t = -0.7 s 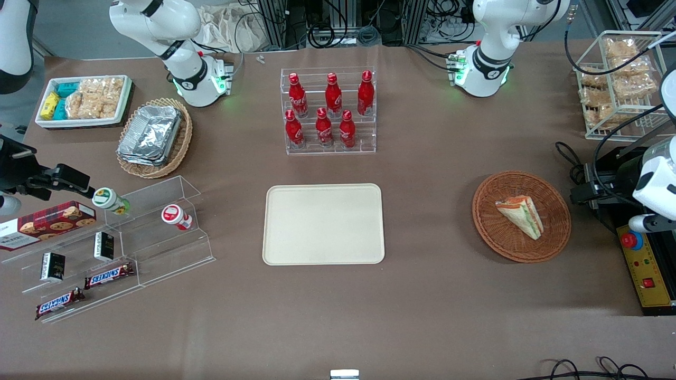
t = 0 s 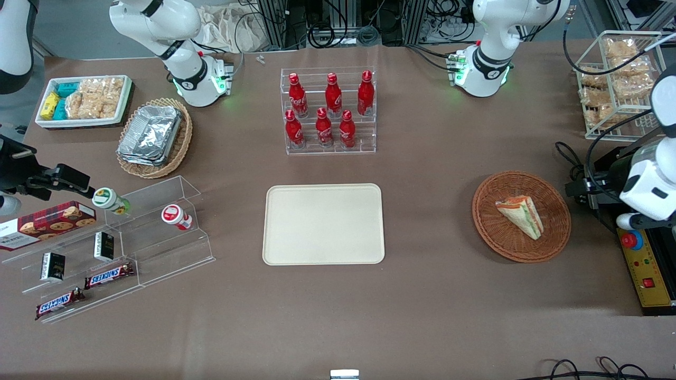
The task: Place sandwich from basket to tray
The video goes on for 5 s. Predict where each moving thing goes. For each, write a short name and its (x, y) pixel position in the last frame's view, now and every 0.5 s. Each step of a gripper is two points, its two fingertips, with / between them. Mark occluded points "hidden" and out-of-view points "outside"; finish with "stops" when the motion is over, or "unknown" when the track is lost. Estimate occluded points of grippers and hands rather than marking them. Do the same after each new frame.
wrapped triangular sandwich: (522, 215) (522, 215) (522, 215) (522, 215) (522, 216) (529, 210) (527, 198) hidden hidden hidden hidden
gripper: (567, 195)/(606, 189) (540, 196)/(571, 188) (524, 205)/(549, 190) (517, 219)/(538, 203) (517, 220)/(528, 210) (527, 218)/(531, 213) (530, 199)/(535, 196) (464, 189)/(470, 187) (387, 193)/(393, 193) (365, 212)/(370, 213) (355, 216)/(371, 216)

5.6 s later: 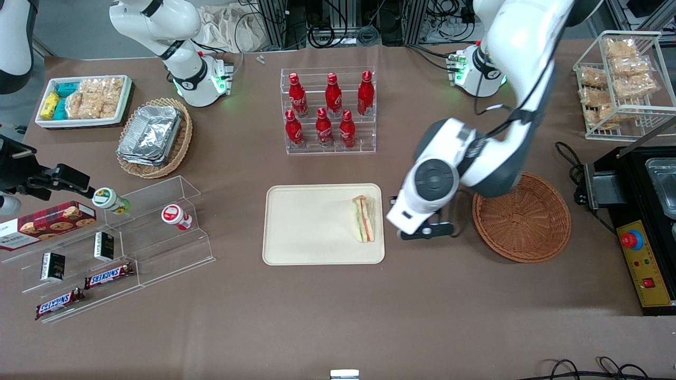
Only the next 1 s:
gripper: (400, 207)/(433, 202) (481, 202)/(518, 201) (539, 187)/(580, 182)

